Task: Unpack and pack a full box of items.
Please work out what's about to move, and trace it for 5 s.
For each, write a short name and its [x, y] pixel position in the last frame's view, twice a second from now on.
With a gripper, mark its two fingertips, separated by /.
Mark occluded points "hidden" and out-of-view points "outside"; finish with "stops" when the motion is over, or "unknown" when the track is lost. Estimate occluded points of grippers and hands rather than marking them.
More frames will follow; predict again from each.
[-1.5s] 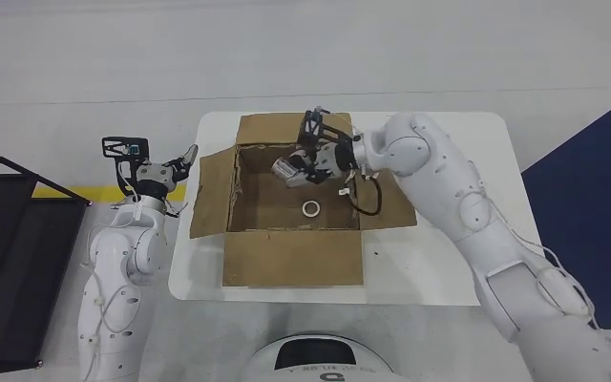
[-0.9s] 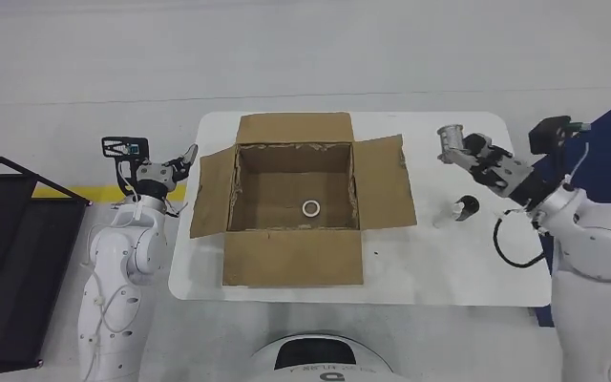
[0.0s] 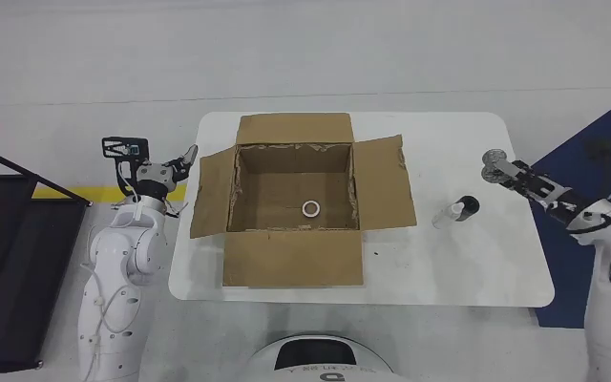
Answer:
shiny metal canister: [494, 166] [492, 180] [491, 194] [490, 208] stops
robot's right gripper: [497, 161]/[503, 165] [509, 172]/[510, 182] [499, 193]/[500, 204] [494, 199]/[495, 211] [501, 178]/[508, 222] [530, 129]/[525, 171] [504, 143]/[500, 176] [388, 160]/[404, 150] [339, 154]/[360, 133] [325, 181]/[347, 155] [282, 205]/[310, 179]

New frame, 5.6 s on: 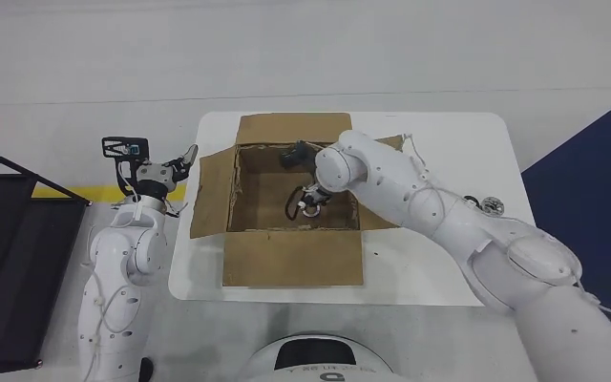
roll of tape: [311, 208] [311, 208] [311, 208] [310, 210] [302, 195] [294, 171] [345, 153] [350, 159] [445, 185] [489, 229] [469, 234]
robot's right gripper: [301, 207]/[319, 195] [310, 204]/[320, 196] [310, 203]/[320, 196] [315, 208]/[323, 202] [315, 198]/[315, 198] [301, 167]/[301, 167] [350, 148]/[350, 148] [356, 155]/[357, 155] [467, 163]/[467, 163] [496, 228]/[496, 228] [479, 233]/[480, 233]

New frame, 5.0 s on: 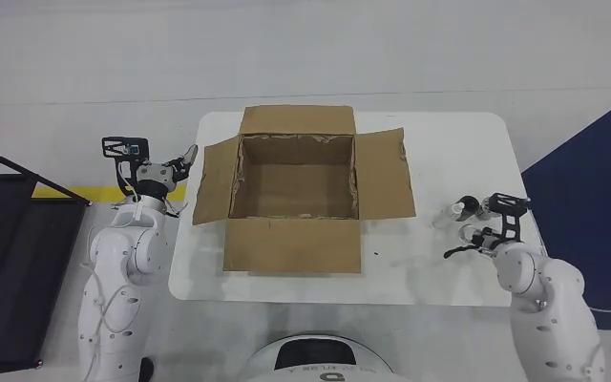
roll of tape: [469, 234] [471, 235] [469, 236] [469, 236] [469, 236] [469, 236] [469, 236] [467, 236] [470, 234] [481, 231] [492, 230]
robot's right gripper: [479, 233]/[480, 233] [481, 234]/[483, 235] [478, 226]/[492, 230] [483, 207]/[527, 226] [481, 207]/[532, 229] [470, 227]/[525, 240] [473, 233]/[498, 238] [471, 234]/[486, 237] [476, 233]/[476, 233] [487, 229]/[487, 229] [495, 229]/[495, 229]

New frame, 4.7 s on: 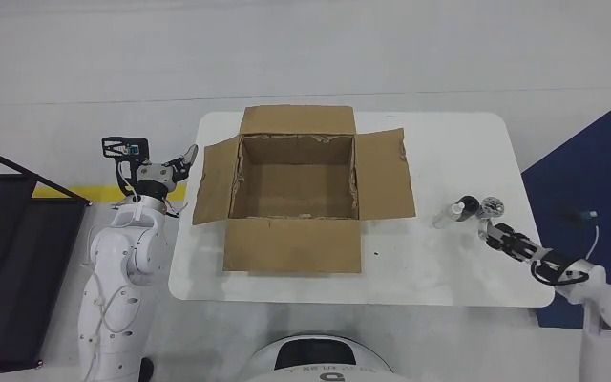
roll of tape: [486, 229] [476, 224] [389, 200] [317, 197] [306, 182] [307, 178] [319, 176] stops
robot's right gripper: [488, 227]/[488, 228] [491, 223]/[491, 223] [382, 197]/[383, 197] [318, 190]/[318, 190] [312, 178]/[312, 178] [302, 175]/[318, 172] [326, 151]/[356, 149] [459, 156]/[483, 174] [455, 192]/[485, 202] [450, 198]/[473, 203] [447, 202]/[465, 206]

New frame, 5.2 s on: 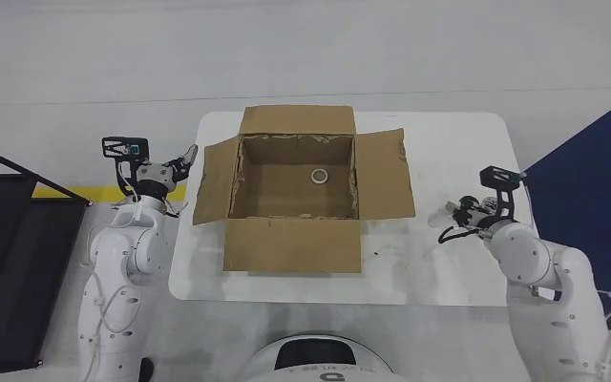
clear spray bottle: [442, 216] [410, 203] hidden hidden [405, 194] [405, 194] [407, 192] [426, 179] [433, 168] [363, 177] [310, 179]
robot's right gripper: [451, 203]/[459, 205] [457, 203]/[457, 203] [392, 194]/[432, 191] [381, 191]/[429, 182] [388, 198]/[429, 190] [397, 200]/[422, 195] [401, 199]/[423, 195] [419, 183]/[428, 183] [448, 165]/[455, 168] [358, 182]/[364, 181] [308, 185]/[316, 183]

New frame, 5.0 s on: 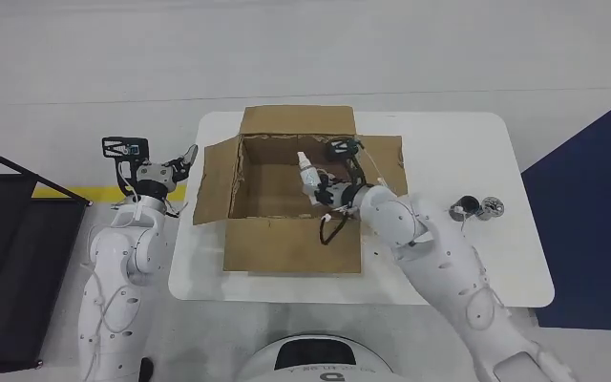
shiny metal canister: [490, 208] [490, 208] hidden hidden [490, 208] [490, 208] [490, 208] [489, 208] [487, 202] [484, 185] [473, 173]
clear spray bottle: [310, 179] [300, 178] [299, 185] [299, 193] stops
robot's right gripper: [308, 185]/[316, 183] [295, 186]/[310, 181] [282, 183]/[331, 164] [412, 156]/[458, 162] [419, 157]/[464, 166] [518, 177]/[550, 218] [491, 186]/[525, 225] [481, 188]/[518, 223] [486, 197]/[503, 212] [502, 185]/[515, 203] [468, 151]/[469, 165]

